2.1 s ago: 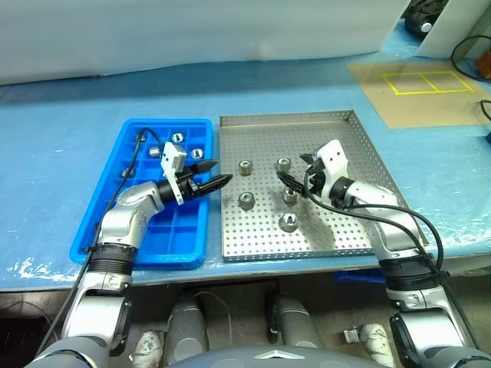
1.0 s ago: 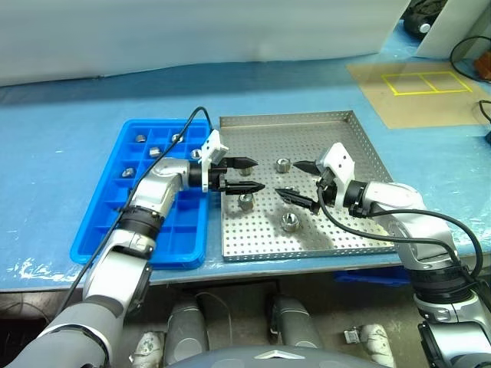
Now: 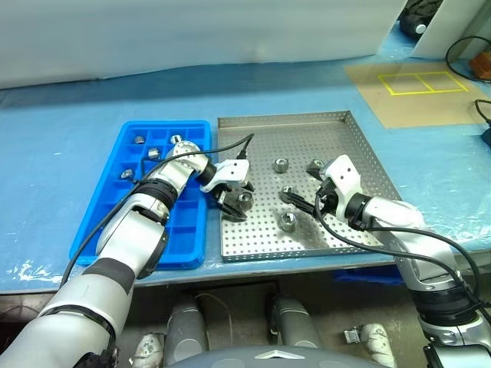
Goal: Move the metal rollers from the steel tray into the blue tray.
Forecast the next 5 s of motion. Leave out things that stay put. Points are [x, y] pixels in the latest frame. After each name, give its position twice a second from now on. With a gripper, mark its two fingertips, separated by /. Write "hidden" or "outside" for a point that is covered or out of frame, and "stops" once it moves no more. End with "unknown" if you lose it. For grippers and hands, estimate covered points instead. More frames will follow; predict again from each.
metal roller: [245, 201] [244, 200] [243, 196] [242, 192] [241, 185] [232, 158] [190, 169] [148, 179] [126, 190] [130, 195] [134, 197]
metal roller: [288, 194] [288, 194] [286, 194] [284, 194] [284, 194] [290, 195] hidden hidden hidden [304, 199] [305, 199]
metal roller: [288, 222] [287, 222] [286, 222] [285, 222] [286, 222] [288, 222] [294, 224] [300, 226] [304, 227] stops
left gripper: [254, 190]/[247, 218] [252, 195]/[246, 210] [251, 191]/[247, 206] [250, 186]/[248, 201] [247, 179]/[245, 194] [234, 149]/[234, 166] [190, 161]/[194, 175] [146, 173]/[155, 184] [124, 184]/[134, 194] [133, 178]/[144, 192] [150, 152]/[169, 173]
right gripper: [306, 170]/[283, 193] [307, 169]/[285, 192] [304, 167]/[282, 190] [300, 164]/[278, 187] [294, 159]/[272, 182] [287, 159]/[265, 183] [254, 154]/[237, 181] [220, 148]/[209, 179] [202, 145]/[195, 177] [212, 142]/[201, 174] [225, 140]/[212, 170]

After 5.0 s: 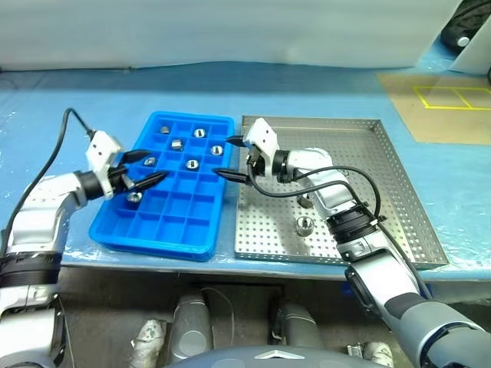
metal roller: [134, 197] hidden [110, 213] hidden hidden [101, 220] [101, 220] [103, 219] [124, 204] [128, 202] hidden
metal roller: hidden [252, 167] [241, 167] [241, 168] [238, 168] [235, 167] [235, 165] [239, 148] [202, 148] [151, 169] [145, 177]
metal roller: [305, 199] [296, 196] [286, 193] [285, 193] [282, 193] [280, 192] [280, 192] [282, 193] [293, 196] [302, 199] [303, 199]
metal roller: [305, 225] [295, 223] [286, 221] [285, 221] [282, 220] [280, 220] [280, 220] [282, 221] [292, 224] [302, 226] [303, 226]
left gripper: [150, 152]/[169, 173] [216, 144]/[228, 165] [247, 148]/[257, 169] [239, 155]/[246, 173] [239, 158]/[245, 175] [239, 161]/[245, 176] [239, 158]/[245, 172] [244, 141]/[251, 153] [205, 139]/[213, 152] [150, 161]/[163, 171] [144, 167]/[158, 177]
right gripper: [225, 140]/[212, 170] [269, 138]/[249, 163] [305, 142]/[278, 165] [307, 146]/[282, 169] [308, 147]/[282, 169] [308, 147]/[281, 169] [308, 147]/[281, 168] [299, 145]/[274, 167] [262, 139]/[242, 164] [233, 138]/[218, 166] [232, 141]/[218, 169]

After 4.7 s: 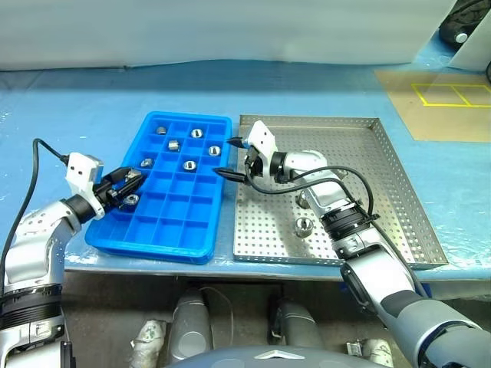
metal roller: [131, 200] hidden hidden hidden [112, 213] [98, 224] [92, 229] [96, 226] [97, 226] [95, 229] [94, 230]
metal roller: [134, 176] [153, 178] [159, 183] hidden [143, 195] [130, 202] [124, 205] [128, 204] [129, 204] [127, 205] [126, 207]
metal roller: [304, 199] [303, 199] [303, 199] [298, 197] [291, 195] [277, 192] stops
metal roller: [304, 227] [302, 226] [301, 225] [296, 224] [289, 223] [277, 219] [273, 218] [276, 219] stops
metal roller: hidden hidden hidden hidden [282, 166] hidden [262, 163] stops
left gripper: [131, 169]/[146, 176] [153, 166]/[166, 177] [158, 159]/[178, 174] [218, 129]/[235, 152] [269, 150]/[279, 175] [292, 160]/[299, 188] [279, 156]/[285, 183] [277, 159]/[283, 190] [280, 171]/[285, 201] [275, 178]/[281, 206] [277, 181]/[282, 205]
right gripper: [226, 140]/[213, 169] [236, 142]/[221, 169] [241, 142]/[225, 169] [267, 134]/[246, 157] [319, 148]/[292, 169] [345, 168]/[314, 187] [346, 180]/[315, 199] [335, 178]/[306, 197] [338, 176]/[308, 194] [345, 177]/[313, 194] [346, 177]/[313, 194]

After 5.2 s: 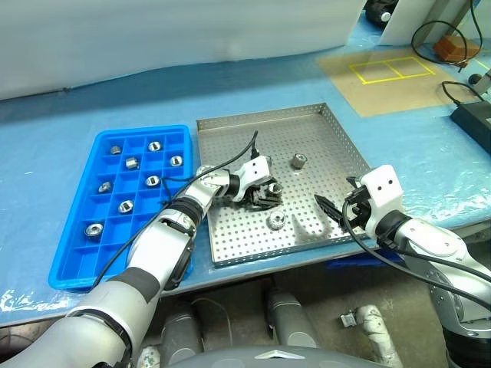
metal roller: [94, 231] [94, 231] [94, 231] [99, 226] [124, 207] [133, 201] [134, 200] [134, 199] [133, 199] hidden [108, 215]
metal roller: [126, 207] [126, 207] [126, 207] [130, 204] [154, 190] [164, 186] [165, 185] [165, 184] [163, 185] hidden hidden
metal roller: [275, 190] [275, 189] [275, 177] [243, 171] [196, 172] [155, 191] [139, 224] [139, 220] [141, 224] [147, 227] hidden
metal roller: [277, 220] [278, 220] [278, 221] [282, 222] [301, 228] [309, 231] [309, 231] [308, 231] [306, 229] [305, 228] [285, 222]
metal roller: [264, 163] [264, 163] [264, 163] [264, 163] hidden hidden hidden hidden hidden hidden [276, 164]
left gripper: [277, 182]/[282, 202] [276, 182]/[282, 199] [276, 169]/[282, 186] [246, 163]/[249, 181] [198, 162]/[205, 182] [156, 183]/[166, 199] [140, 217]/[152, 233] [139, 212]/[152, 228] [158, 196]/[169, 216] [213, 160]/[221, 182] [259, 192]/[261, 215]
right gripper: [346, 179]/[314, 195] [347, 177]/[315, 193] [343, 169]/[311, 187] [305, 157]/[281, 180] [249, 147]/[235, 175] [214, 152]/[207, 184] [204, 161]/[201, 194] [203, 170]/[206, 204] [216, 166]/[215, 200] [241, 160]/[233, 192] [291, 180]/[276, 209]

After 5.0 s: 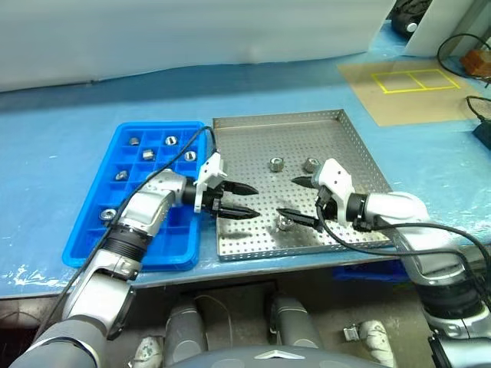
metal roller: [108, 215] [107, 217] [110, 214] [109, 215] hidden hidden [134, 199] [135, 198] [140, 195] hidden hidden
metal roller: hidden hidden hidden hidden hidden [150, 189] [165, 183] [166, 182] [170, 181] hidden hidden
metal roller: hidden hidden hidden hidden hidden [136, 235] [150, 226] [150, 225] [154, 223] [139, 233] hidden
metal roller: [285, 222] [284, 221] [288, 221] [288, 213] [277, 196] [236, 174] [189, 179] [175, 199] [180, 202] [164, 209] [154, 213]
metal roller: [276, 164] [275, 164] [279, 165] [277, 164] [276, 164] hidden [303, 169] [305, 170] [308, 171] [291, 166] [279, 165]
left gripper: [259, 192]/[261, 215] [255, 198]/[255, 220] [245, 199]/[247, 222] [243, 198]/[246, 220] [227, 188]/[231, 211] [179, 172]/[189, 194] [130, 179]/[145, 198] [137, 189]/[152, 208] [147, 178]/[163, 198] [221, 157]/[229, 177] [244, 163]/[250, 182]
right gripper: [291, 180]/[276, 209] [292, 195]/[278, 222] [285, 199]/[272, 225] [286, 204]/[277, 219] [275, 188]/[267, 203] [232, 166]/[226, 182] [187, 170]/[183, 189] [170, 189]/[168, 209] [190, 161]/[181, 191] [270, 117]/[248, 134] [285, 132]/[261, 148]

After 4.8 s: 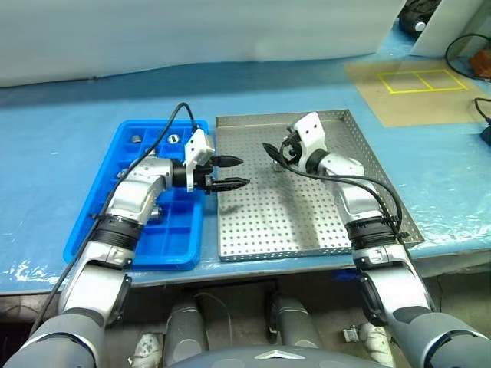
metal roller: hidden [109, 214] [109, 214] [109, 214] [109, 214] hidden hidden hidden [133, 199] hidden hidden
metal roller: hidden hidden hidden hidden hidden [139, 197] [147, 192] [156, 188] [163, 184] [155, 187] hidden
metal roller: hidden hidden hidden hidden hidden [127, 241] [135, 236] [142, 231] [148, 227] [140, 233] [130, 242]
metal roller: [154, 213] hidden [155, 212] [155, 213] [155, 213] [153, 215] [161, 212] [169, 208] [175, 205] [167, 208] [156, 214]
metal roller: [279, 165] [279, 164] [279, 164] [278, 164] [278, 163] [272, 163] [247, 167] [221, 171] [203, 174] [196, 183] [185, 190]
left gripper: [244, 162]/[250, 181] [243, 165]/[250, 183] [241, 164]/[248, 183] [239, 163]/[246, 182] [238, 163]/[245, 182] [227, 159]/[234, 179] [203, 165]/[212, 185] [178, 171]/[189, 192] [160, 174]/[173, 194] [198, 165]/[207, 185] [236, 157]/[242, 176]
right gripper: [287, 127]/[262, 143] [283, 139]/[259, 154] [281, 149]/[258, 164] [278, 154]/[261, 165] [276, 154]/[262, 163] [271, 153]/[257, 161] [243, 156]/[232, 168] [214, 160]/[207, 174] [193, 163]/[189, 179] [235, 148]/[223, 165] [282, 140]/[263, 156]

